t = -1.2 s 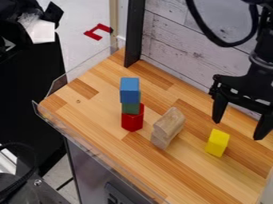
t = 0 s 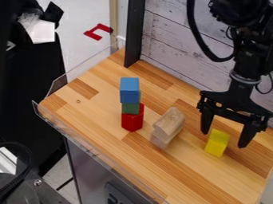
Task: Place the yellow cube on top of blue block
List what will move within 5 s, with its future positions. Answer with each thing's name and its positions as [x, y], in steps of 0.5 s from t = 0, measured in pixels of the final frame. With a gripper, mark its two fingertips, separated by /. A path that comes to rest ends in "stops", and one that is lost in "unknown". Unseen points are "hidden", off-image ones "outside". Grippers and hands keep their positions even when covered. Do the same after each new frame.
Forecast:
yellow cube: [217, 143] [218, 139] [218, 135] [219, 132] [208, 110] [195, 83] [180, 66] [159, 65] [139, 69] [134, 74] [133, 77]
black robot gripper: [205, 134]/[241, 148] [205, 135]/[238, 146] [205, 136]/[235, 145] [205, 137]/[231, 144] [194, 118]/[221, 122] [181, 93]/[209, 95] [165, 78]/[193, 78] [144, 78]/[173, 77] [125, 83]/[153, 80] [122, 87]/[149, 85] [119, 90]/[146, 88]

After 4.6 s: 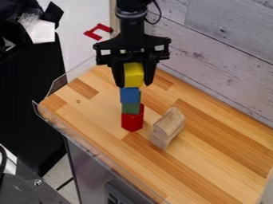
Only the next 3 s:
black robot gripper: [121, 88]/[148, 86] [118, 90]/[147, 88] [116, 91]/[150, 88] [112, 85]/[150, 81] [138, 84]/[178, 85] [172, 84]/[212, 93] [192, 85]/[233, 98]

